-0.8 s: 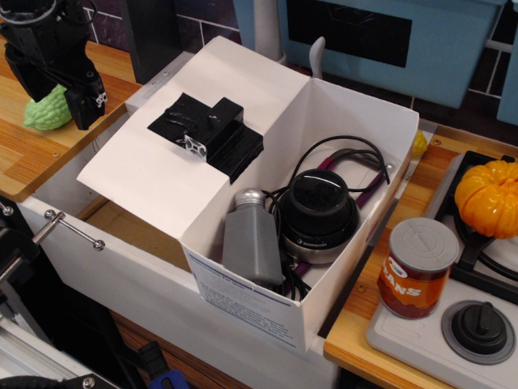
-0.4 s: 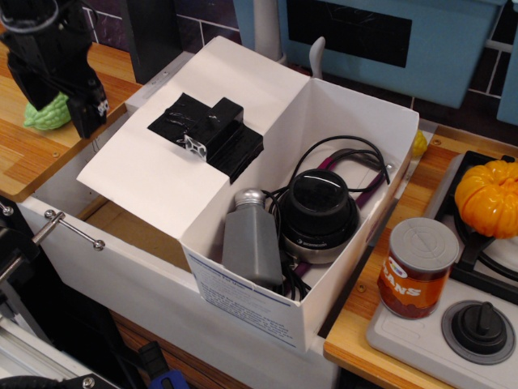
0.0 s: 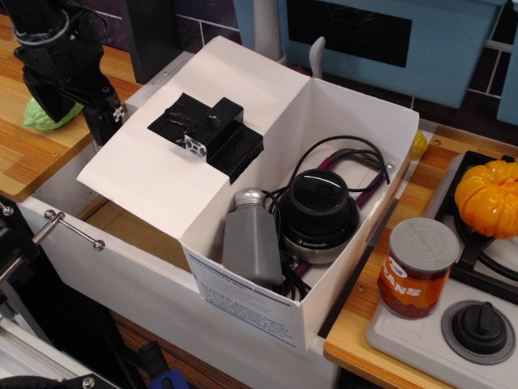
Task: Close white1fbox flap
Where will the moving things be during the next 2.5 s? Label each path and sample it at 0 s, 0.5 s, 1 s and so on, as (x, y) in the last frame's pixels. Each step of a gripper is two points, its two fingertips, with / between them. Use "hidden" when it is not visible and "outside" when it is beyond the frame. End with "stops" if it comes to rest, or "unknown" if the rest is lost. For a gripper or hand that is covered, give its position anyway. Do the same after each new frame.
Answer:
white cardboard box flap: (197, 132) (198, 127) (207, 114) (230, 110) (270, 128) (299, 162)
black robot gripper: (56, 122)/(104, 146) (71, 127)/(114, 134) (85, 86)/(132, 102) (120, 65)/(178, 95) (191, 89)/(264, 122) (236, 143)/(309, 167)

